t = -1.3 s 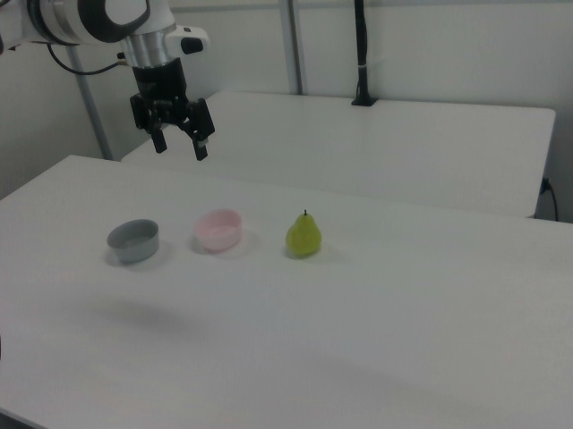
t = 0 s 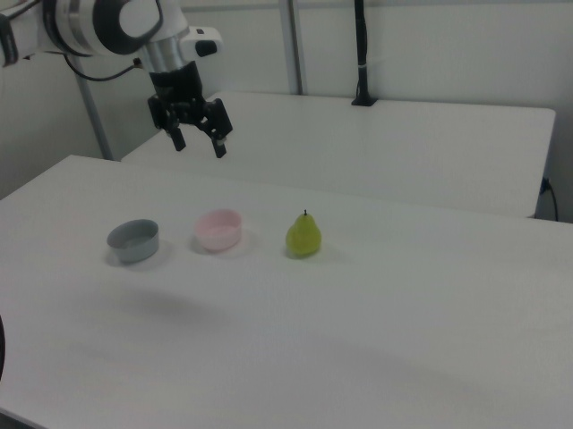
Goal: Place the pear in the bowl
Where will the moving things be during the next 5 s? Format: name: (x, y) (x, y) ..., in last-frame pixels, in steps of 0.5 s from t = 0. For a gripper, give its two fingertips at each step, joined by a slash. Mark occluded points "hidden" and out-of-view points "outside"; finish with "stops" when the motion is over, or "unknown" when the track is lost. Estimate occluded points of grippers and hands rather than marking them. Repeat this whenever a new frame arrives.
green pear: (304, 236) (304, 236) (304, 236) (304, 236) (302, 234) (299, 228) (296, 199) (285, 178) (252, 189) (218, 199) (209, 205)
gripper: (221, 154)/(184, 148) (267, 176)/(232, 169) (302, 198)/(268, 190) (322, 225)/(289, 216) (319, 240)/(289, 232) (317, 234)/(291, 227) (327, 200)/(301, 191) (295, 183)/(269, 175) (237, 196)/(212, 189) (226, 211)/(201, 204) (227, 210)/(202, 203)

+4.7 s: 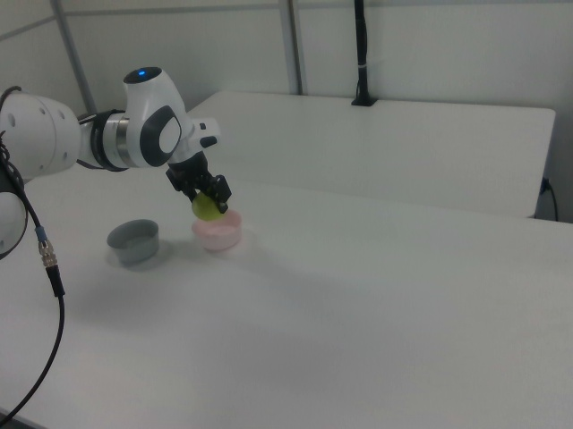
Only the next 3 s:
green pear: (207, 203) (210, 206) (210, 214) (209, 222) (212, 222) stops
gripper: (224, 210)/(199, 203) (227, 212)/(202, 205) (229, 216)/(201, 208) (231, 210)/(201, 202) (224, 192)/(193, 186) (214, 175)/(179, 172) (201, 174)/(165, 169)

